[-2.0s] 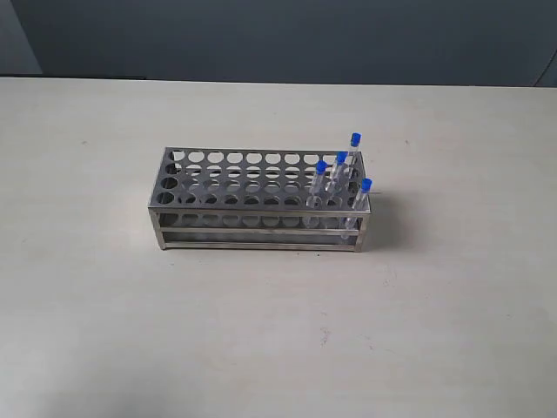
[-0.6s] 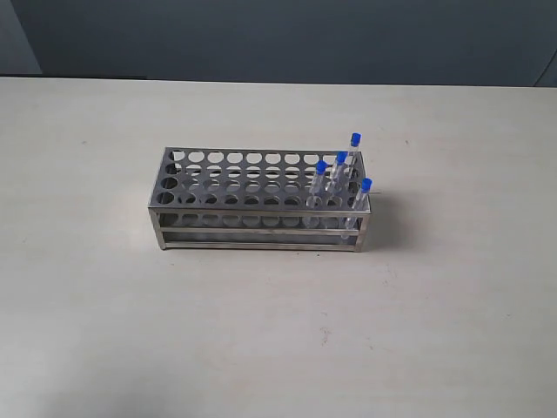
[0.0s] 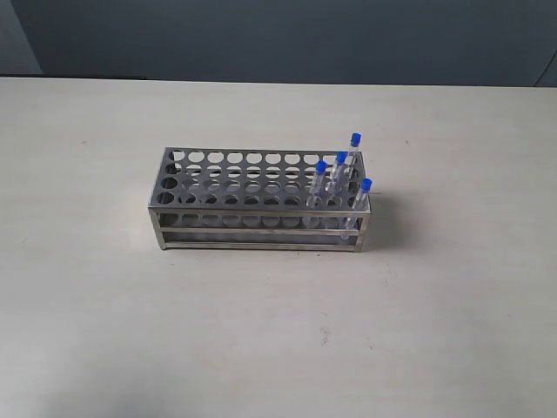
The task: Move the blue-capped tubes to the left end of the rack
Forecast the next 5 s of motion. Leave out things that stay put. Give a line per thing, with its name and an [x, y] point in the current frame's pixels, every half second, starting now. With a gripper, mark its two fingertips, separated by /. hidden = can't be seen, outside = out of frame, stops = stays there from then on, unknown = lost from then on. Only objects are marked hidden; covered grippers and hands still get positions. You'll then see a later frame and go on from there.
blue-capped clear tube: [356, 209] [356, 209] [356, 209] [356, 209] [355, 211] [355, 212] [354, 212] [337, 176] [305, 127] [183, 121] [178, 147]
robot's right gripper: outside outside [364, 153]/[381, 142] [346, 180]/[379, 160] [351, 181]/[352, 180] [351, 183]/[355, 181] [346, 199]/[370, 185] [355, 170]/[366, 164] [292, 105]/[304, 100] [170, 101]/[181, 95] [170, 133]/[180, 128]

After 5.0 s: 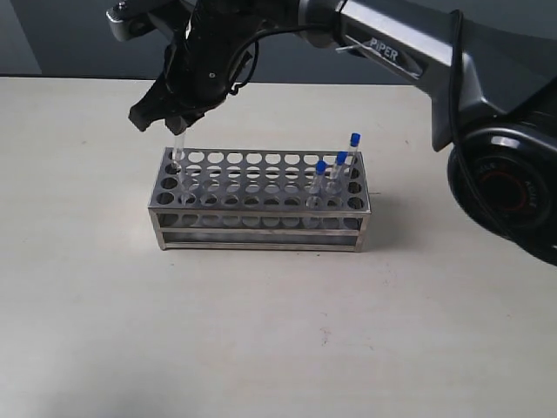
blue-capped clear tube: [178, 146] [173, 150] [176, 162] [178, 171] stops
blue-capped clear tube: [315, 193] [315, 193] [315, 193] [315, 193] [315, 193] [315, 193] [315, 193] [314, 194] [313, 196] [263, 175] [213, 154]
robot's right gripper: [170, 131]/[180, 125] [159, 130]/[169, 124] [160, 148]/[170, 143] [152, 164]/[175, 152] [165, 127]/[192, 111] [248, 86]/[272, 69] [316, 149]/[342, 135] [300, 168]/[325, 155] [303, 181]/[313, 176] [304, 111]/[316, 106] [218, 95]/[229, 88]

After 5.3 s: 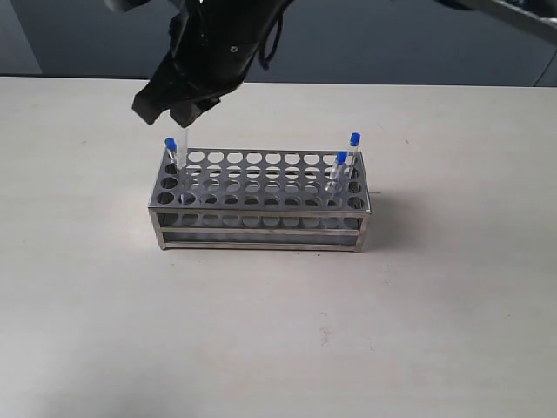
blue-capped clear tube: [183, 142] [167, 148] [175, 161] [175, 167] [176, 173] [176, 179] stops
robot's right gripper: [175, 118]/[185, 111] [158, 138]/[168, 130] [167, 144]/[176, 136] [166, 152]/[175, 144] [165, 156]/[174, 150] [168, 166]/[177, 160] [171, 187]/[199, 168] [205, 127]/[234, 104] [320, 171]/[348, 151] [323, 165]/[329, 162] [321, 167]/[333, 160]

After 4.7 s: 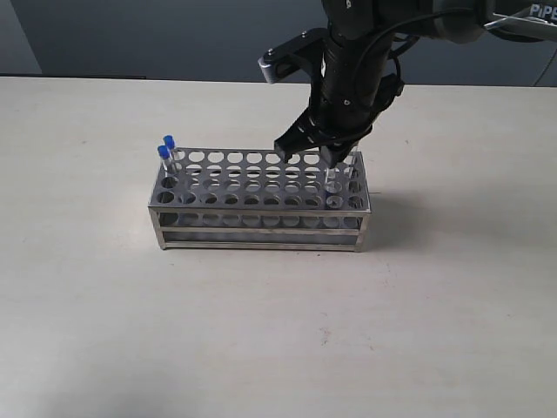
blue-capped clear tube: [330, 183] [330, 184] [331, 185] [332, 174] [302, 147] [252, 125] [178, 157] [174, 169] [167, 176] [169, 188] [170, 194]
robot's right gripper: [324, 165]/[330, 161] [315, 170]/[337, 156] [314, 176]/[336, 162] [324, 170]/[333, 164] [331, 109]/[342, 103] [247, 111]/[257, 105] [172, 142]/[181, 135] [168, 156]/[177, 149] [149, 164]/[158, 158] [152, 185]/[161, 179] [145, 190]/[170, 174]

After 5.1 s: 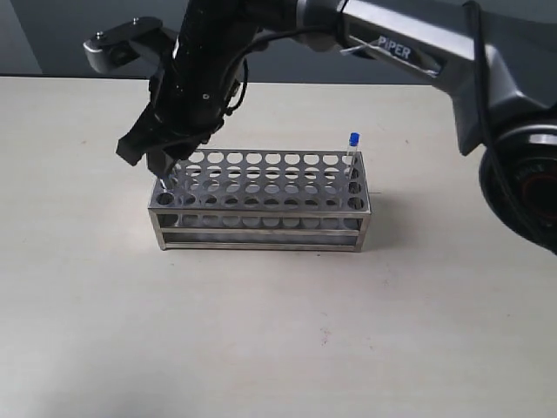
blue-capped clear tube: [350, 164] [350, 164] [350, 164] [350, 164] [349, 167] [347, 168] [303, 148] [224, 147] [170, 173] [165, 191] [165, 201]
robot's right gripper: [148, 176]/[173, 159] [258, 124]/[281, 106] [337, 135]/[362, 121] [336, 144]/[360, 132] [332, 153]/[357, 142] [342, 161]/[351, 157] [346, 110]/[357, 105] [208, 143]/[217, 136] [158, 155]/[168, 148] [147, 185]/[156, 177] [147, 196]/[156, 188]

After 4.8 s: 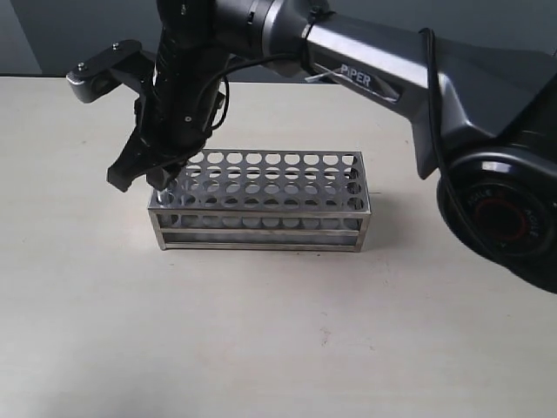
blue-capped clear tube: [165, 198] [164, 206] [163, 212] [167, 208] stops
robot's right gripper: [148, 190]/[157, 182] [149, 205]/[158, 197] [133, 214]/[157, 193] [151, 196]/[174, 174] [181, 181]/[181, 181] [191, 90]/[191, 90] outside outside outside outside outside

